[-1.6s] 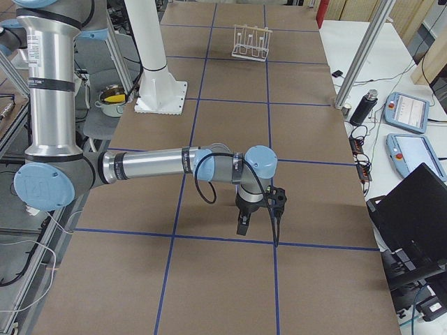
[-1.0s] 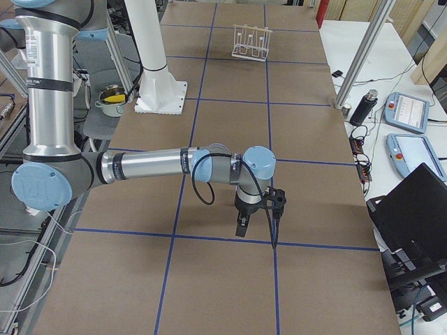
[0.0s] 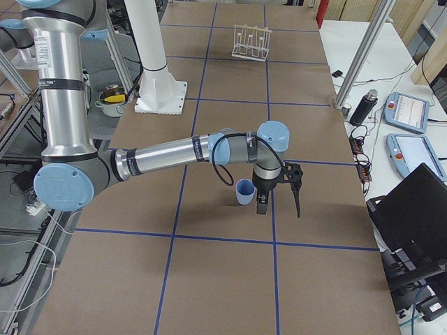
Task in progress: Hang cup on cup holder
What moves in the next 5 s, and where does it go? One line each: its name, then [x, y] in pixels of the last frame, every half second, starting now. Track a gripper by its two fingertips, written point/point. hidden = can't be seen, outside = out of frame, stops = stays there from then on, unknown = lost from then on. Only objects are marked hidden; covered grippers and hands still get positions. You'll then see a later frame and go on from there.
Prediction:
light blue cup: [244, 192] [244, 192] [244, 192] [244, 192] [244, 192] [244, 192] [244, 192] [251, 168] hidden hidden [242, 38]
robot's left gripper: outside outside outside outside outside outside outside outside outside outside [258, 8]/[261, 4]
robot's right gripper: [260, 191]/[259, 214] [265, 182]/[266, 203] [266, 175]/[269, 194] [259, 180]/[263, 199] [248, 186]/[253, 206] [242, 190]/[246, 208] [242, 192]/[244, 199] [248, 179]/[249, 180] [265, 125]/[265, 126] [260, 81]/[260, 82] [248, 56]/[248, 57]

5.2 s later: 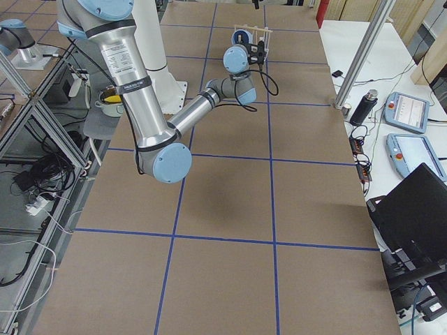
light blue cup: [242, 38] [234, 31] [228, 26] [227, 24] [225, 22] [224, 22] [223, 22] [223, 22] [222, 21] [232, 20] [245, 20]
robot's left gripper: [257, 10]/[260, 2] [246, 18]/[251, 6] [236, 20]/[243, 3] [232, 23]/[239, 5] [227, 25]/[233, 8] [223, 27]/[230, 10] [223, 26]/[229, 13] [223, 26]/[228, 14] [222, 25]/[227, 12] [231, 23]/[236, 11] [247, 20]/[250, 13]
robot's right gripper: [242, 49]/[242, 50] [232, 39]/[232, 40] [227, 35]/[227, 36] [226, 31]/[226, 32] [224, 32]/[225, 33] [224, 32]/[224, 33] [223, 32]/[223, 33] [224, 26]/[225, 36] [226, 29]/[227, 49] [241, 47]/[244, 68] [275, 86]/[281, 107]

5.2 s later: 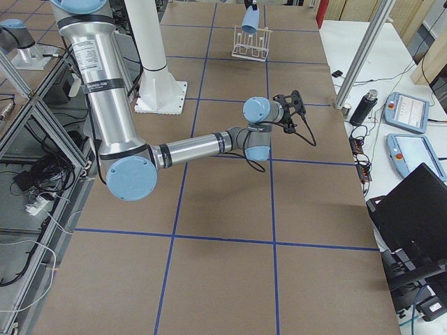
light blue cup: [251, 20] [254, 18] [257, 17] [260, 15] [262, 22] [264, 29] [263, 32] [260, 41] [259, 46] stops
robot's left gripper: [251, 17]/[254, 11] [259, 12]/[260, 10] [262, 5]/[262, 7] [262, 7]/[261, 12] [266, 15]/[265, 21] [267, 21]/[266, 28] [265, 24]/[265, 30] [261, 28]/[261, 35] [260, 26]/[259, 35] [265, 5]/[263, 15] outside
robot's right gripper: [288, 104]/[294, 124] [302, 146]/[313, 163] [292, 174]/[304, 192] [277, 185]/[286, 205] [273, 184]/[281, 205] [272, 182]/[280, 203] [273, 182]/[280, 202] [272, 182]/[280, 202] [272, 180]/[280, 200] [271, 181]/[280, 201] [269, 188]/[275, 210]

